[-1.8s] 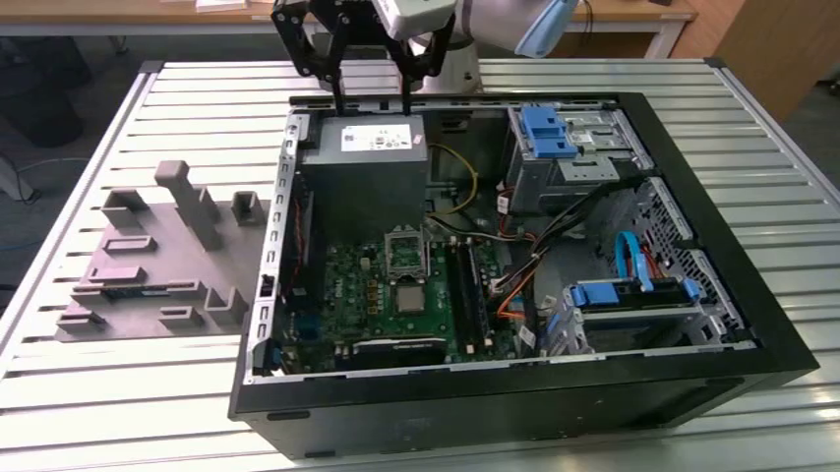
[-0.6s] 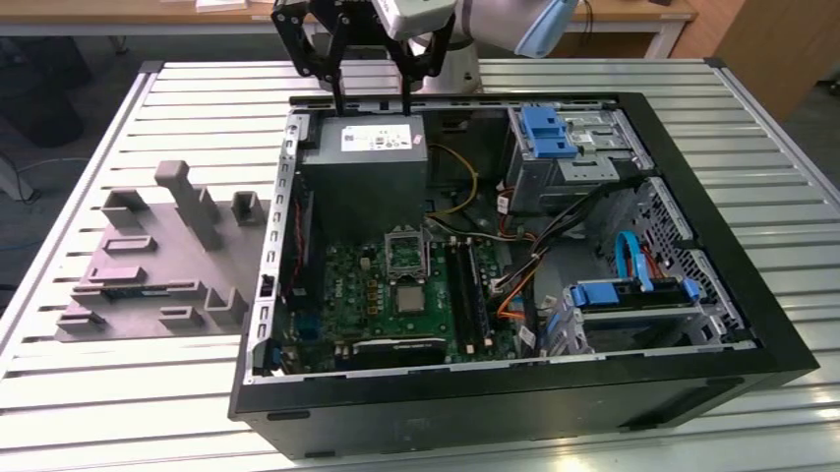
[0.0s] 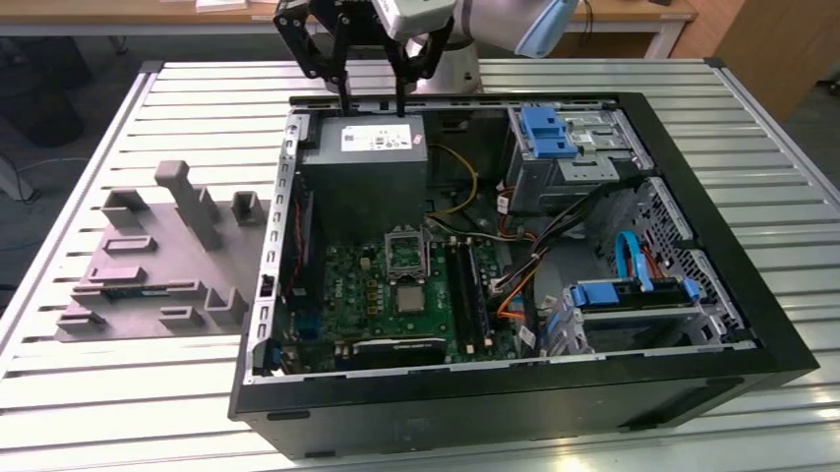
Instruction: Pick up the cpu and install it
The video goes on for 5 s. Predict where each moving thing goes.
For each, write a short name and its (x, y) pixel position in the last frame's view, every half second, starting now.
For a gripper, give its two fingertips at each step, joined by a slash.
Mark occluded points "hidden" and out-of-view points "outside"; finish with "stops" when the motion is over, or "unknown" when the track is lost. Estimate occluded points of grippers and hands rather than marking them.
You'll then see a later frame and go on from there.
gripper: (403, 112)/(349, 112) (391, 115)/(362, 115) (382, 115)/(371, 115) (377, 115)/(376, 115) (377, 115)/(376, 115) (377, 115)/(375, 115) (380, 115)/(372, 115) (380, 118)/(372, 118) (381, 118)/(372, 118) (387, 120)/(379, 120) (391, 127)/(383, 127)

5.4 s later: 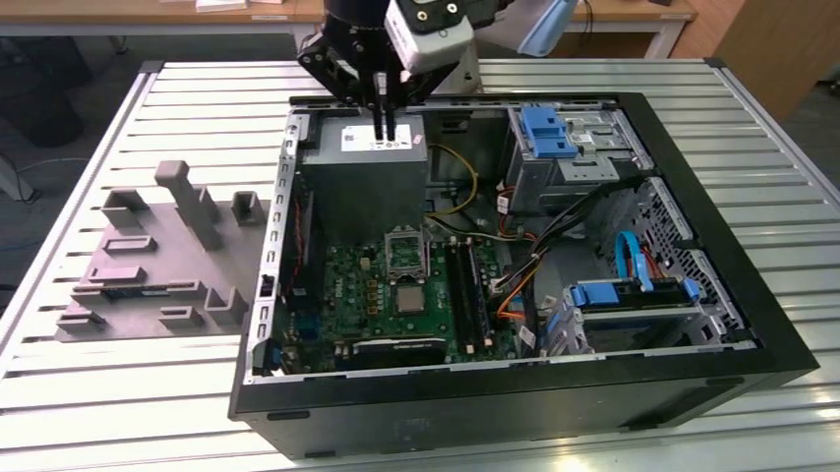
gripper: (392, 138)/(384, 138) (395, 149)/(387, 149) (397, 163)/(389, 163) (399, 173)/(391, 173) (402, 182)/(394, 182) (405, 192)/(397, 192) (407, 200)/(399, 200) (407, 208)/(399, 208) stops

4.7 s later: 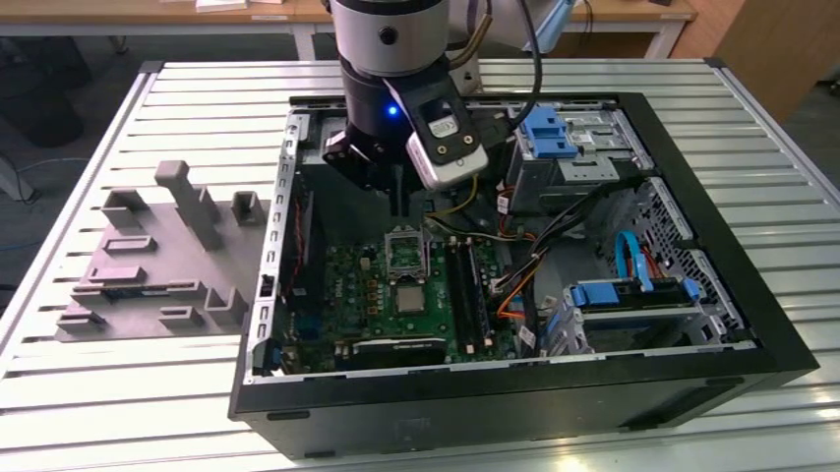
gripper: (407, 212)/(400, 212) (407, 212)/(400, 212) (411, 212)/(396, 212) (417, 212)/(390, 212) (417, 215)/(390, 215) (417, 221)/(391, 221) (418, 236)/(392, 236) (421, 242)/(395, 243) (423, 245)/(397, 247) (423, 245)/(397, 247) (430, 248)/(393, 250)

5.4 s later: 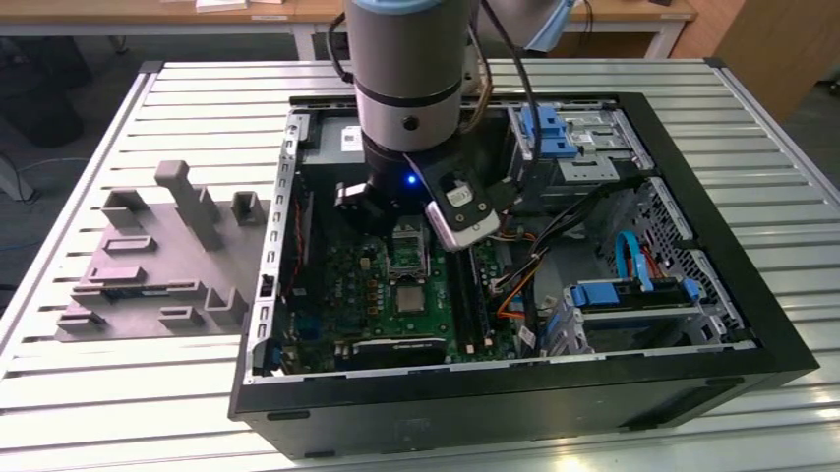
gripper: (433, 252)/(396, 254) (435, 264)/(398, 266) (436, 270)/(399, 271) (436, 271)/(399, 273) (436, 271)/(399, 273) (436, 272)/(400, 273) (436, 272)/(400, 274) (436, 272)/(400, 274) (436, 272)/(399, 274) (439, 274)/(397, 276) (438, 278)/(397, 280)

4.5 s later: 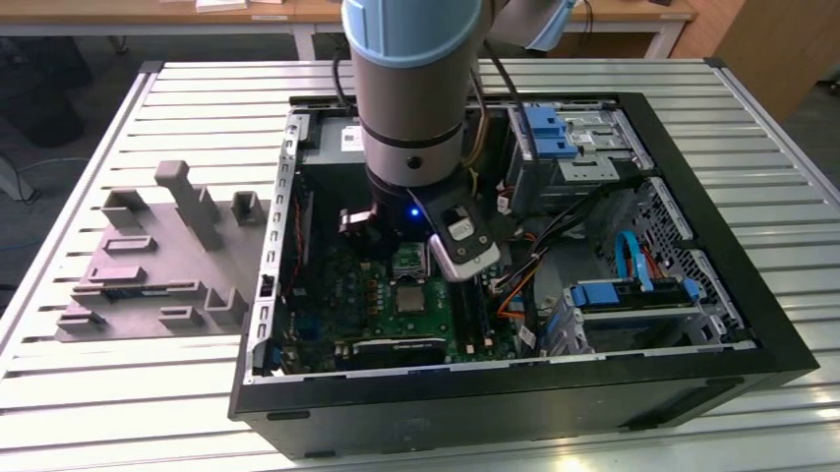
gripper: (439, 274)/(397, 276) (438, 278)/(397, 280) (438, 285)/(397, 287) (438, 291)/(398, 293) (438, 294)/(398, 297) (437, 296)/(397, 299) (436, 297)/(396, 299) (436, 298)/(396, 300) (433, 299)/(399, 301) stops

